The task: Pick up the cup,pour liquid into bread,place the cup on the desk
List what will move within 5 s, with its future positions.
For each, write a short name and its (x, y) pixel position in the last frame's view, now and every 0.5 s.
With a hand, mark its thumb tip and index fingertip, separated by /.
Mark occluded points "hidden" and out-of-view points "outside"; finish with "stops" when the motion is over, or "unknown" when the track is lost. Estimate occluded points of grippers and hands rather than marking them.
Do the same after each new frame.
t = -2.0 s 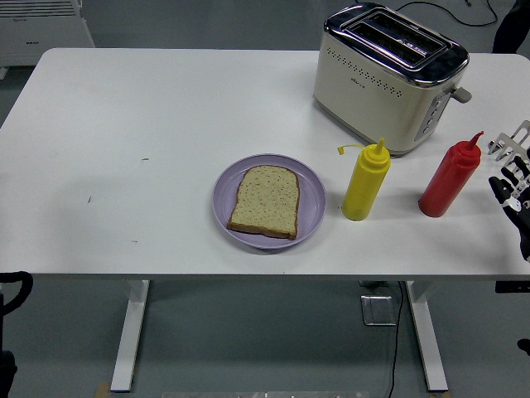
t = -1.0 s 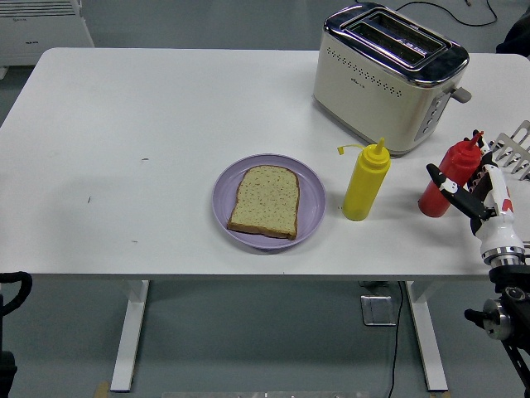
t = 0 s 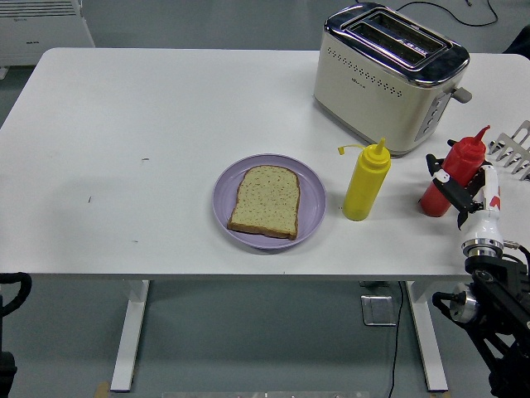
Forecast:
red squeeze bottle: (453, 176) (469, 179) (487, 146) (480, 91) (429, 65) (388, 65) (350, 94) (339, 90) (349, 67) (325, 92) (361, 37)
right robot hand: (430, 156)/(450, 142) (441, 156)/(455, 158) (458, 123)/(471, 126) (442, 88)/(453, 80) (407, 80)/(422, 38) (385, 87)/(377, 39) (345, 113)/(326, 76) (336, 112)/(312, 76) (342, 88)/(320, 52) (323, 113)/(296, 80) (343, 63)/(338, 10)

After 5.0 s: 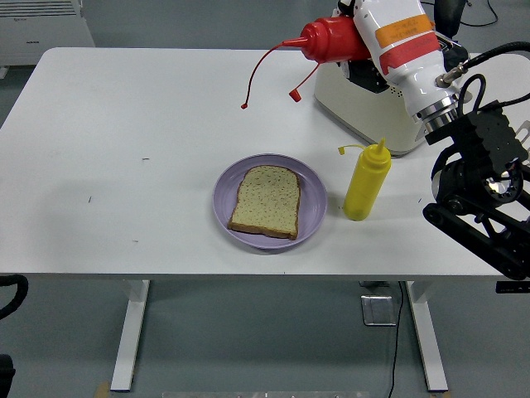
red squeeze bottle: (361, 37) (498, 12) (489, 51) (495, 90) (485, 124) (473, 149) (460, 161) (449, 168) (449, 172) stops
right robot hand: (343, 63)/(338, 10) (451, 3)/(468, 0) (460, 28)/(473, 25) (474, 63)/(484, 65) (458, 103)/(468, 103) (445, 129)/(455, 130) (433, 142)/(442, 143) (422, 150)/(431, 151) (422, 153)/(431, 153) stops

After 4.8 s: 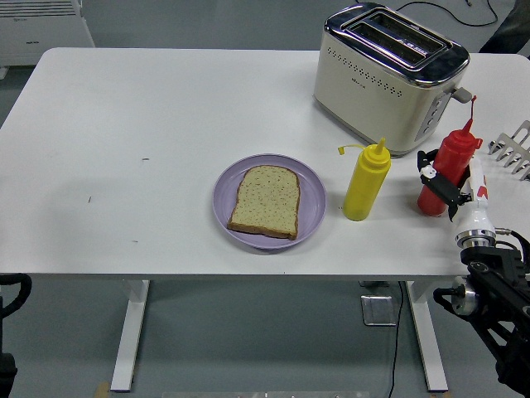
right robot hand: (421, 153)/(430, 153) (420, 156)/(429, 158) (414, 160)/(420, 158) (416, 165)/(441, 138) (418, 167)/(446, 138) (418, 174)/(453, 138) (427, 185)/(471, 152) (454, 197)/(497, 159) outside outside outside

